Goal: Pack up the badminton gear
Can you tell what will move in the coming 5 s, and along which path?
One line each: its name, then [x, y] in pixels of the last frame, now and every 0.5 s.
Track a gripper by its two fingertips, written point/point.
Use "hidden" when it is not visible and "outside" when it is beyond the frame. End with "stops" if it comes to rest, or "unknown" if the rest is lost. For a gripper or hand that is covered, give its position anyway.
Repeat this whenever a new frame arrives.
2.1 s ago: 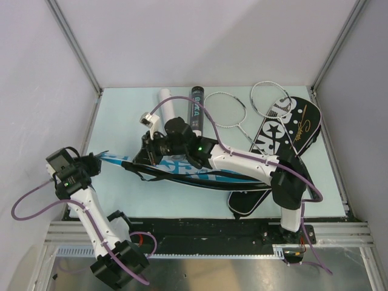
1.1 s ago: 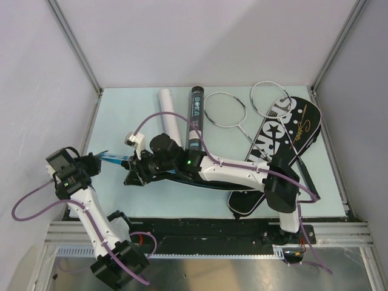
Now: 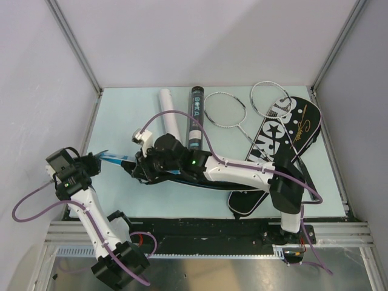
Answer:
robot's right gripper: [132, 175]/[133, 174] [126, 178]/[126, 178] [129, 179]/[129, 179] [136, 165]/[136, 165] [135, 152]/[135, 152] [136, 155]/[136, 155] [135, 155]/[142, 146] [142, 146]/[150, 141] [131, 162]/[140, 158] [129, 168]/[137, 165] [127, 169]/[134, 166]

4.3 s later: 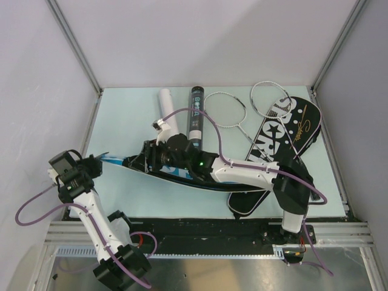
robot's right gripper: [130, 165]/[138, 161] [128, 169]/[136, 166] [126, 169]/[132, 166] [127, 166]/[130, 165] [129, 165]/[129, 165] [132, 166]/[132, 166] [131, 167]/[133, 166] [129, 168]/[132, 166] [128, 163]/[129, 163] [125, 162]/[125, 161] [131, 163]/[131, 163]

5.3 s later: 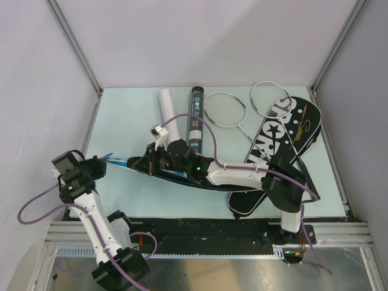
blue racket cover: [185, 173] [184, 172] [184, 172] [182, 171] [181, 169] [180, 167] [176, 166] [170, 165] [158, 159] [140, 144] [132, 135]
robot's left gripper: [104, 159]/[104, 159] [102, 160]/[102, 160] [100, 159]/[100, 159] [96, 158]/[96, 158] [91, 155]/[91, 155] [90, 157]/[90, 157] [86, 154]/[86, 154] [86, 153]/[86, 153] [74, 142]/[71, 118] [67, 118]/[78, 97] [81, 127]/[94, 110]
robot's right gripper: [133, 165]/[133, 165] [140, 171]/[140, 171] [153, 173]/[153, 173] [198, 173]/[198, 173] [259, 174]/[259, 174] [272, 176]/[275, 179] [222, 160]/[237, 152] [189, 181]/[194, 166] [185, 171]/[185, 171] [155, 146]/[155, 146] [134, 134]/[134, 134]

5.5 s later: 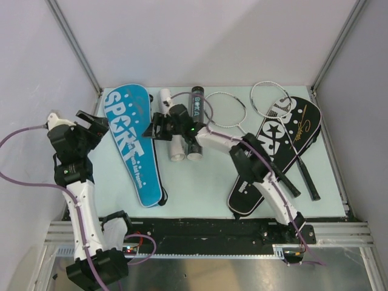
white badminton racket A: [249, 139] [249, 139] [249, 139] [246, 139] [236, 137] [226, 136] [222, 137] stops
white badminton racket B: [289, 139] [289, 139] [289, 139] [289, 139] [289, 138] [290, 138] [290, 138] [290, 138] [290, 138] [298, 138] [300, 147]
robot's left gripper: [93, 135]/[106, 119] [135, 134]/[150, 127] [160, 148]/[176, 148] [163, 150]/[179, 150] [159, 148]/[176, 148] [154, 145]/[171, 144] [157, 148]/[174, 148] [196, 157]/[213, 166] [247, 189]/[256, 204] [254, 199]/[259, 209] [249, 198]/[249, 198]
robot's right gripper: [143, 135]/[154, 137] [199, 113]/[213, 115] [262, 131]/[279, 132] [259, 149]/[274, 150] [254, 156]/[254, 156] [226, 149]/[227, 150] [234, 138]/[241, 139] [289, 139]/[295, 140] [296, 151]/[302, 152] [298, 152]/[298, 152] [298, 148]/[298, 148]

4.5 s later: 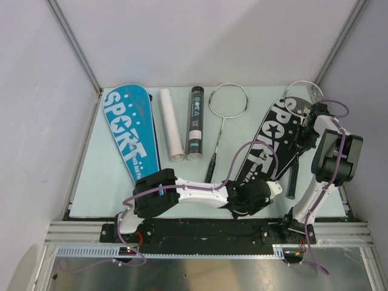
black racket cover: [275, 152] [273, 148] [271, 144] [270, 142] [270, 141] [270, 141] [270, 141] [269, 140] [269, 140] [260, 140] [258, 140]
white badminton racket B: [299, 138] [300, 147] [300, 156] [298, 165] [294, 172] [290, 179] [286, 185] [283, 184] [281, 184] [272, 178] [260, 174]
robot's left gripper: [254, 200]/[259, 208] [248, 197]/[248, 197] [246, 183]/[246, 183] [244, 177]/[244, 177] [243, 178]/[243, 178] [243, 173]/[243, 173] [243, 173]/[243, 173] [241, 173]/[241, 173] [241, 171]/[241, 171] [241, 178]/[241, 178] [245, 178]/[245, 178]
robot's right gripper: [297, 152]/[297, 152] [300, 148]/[300, 148] [304, 162]/[304, 162] [288, 178]/[288, 178] [280, 195]/[280, 195] [281, 200]/[281, 200] [275, 202]/[275, 202] [282, 201]/[282, 201] [273, 198]/[273, 198] [265, 188]/[265, 188] [254, 191]/[254, 191]

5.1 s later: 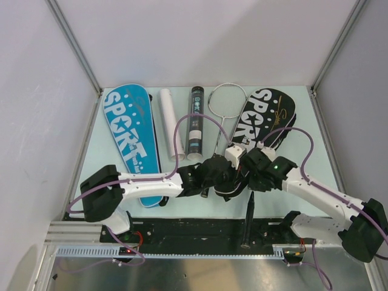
black racket cover: [258, 139] [257, 138] [254, 134] [250, 132] [249, 131] [251, 134] [253, 137] [252, 139] [248, 140] stops
white badminton racket B: [256, 174] [257, 160] [258, 146] [255, 144] [255, 143] [256, 143] [255, 141] hidden hidden hidden hidden
robot's left gripper: [245, 178]/[245, 178] [249, 179]/[249, 179] [253, 185]/[253, 185] [238, 180]/[244, 183] [217, 172]/[228, 181] [223, 175]/[223, 175] [238, 182]/[238, 182] [239, 184]/[239, 184] [240, 186]/[240, 186] stops
robot's right gripper: [254, 187]/[254, 187] [256, 169]/[256, 169] [255, 156]/[255, 156] [252, 154]/[252, 154] [251, 153]/[251, 153] [252, 154]/[252, 154] [257, 148]/[257, 148] [250, 149]/[250, 149] [252, 148]/[258, 153] [249, 169]/[252, 172] [242, 171]/[244, 173]

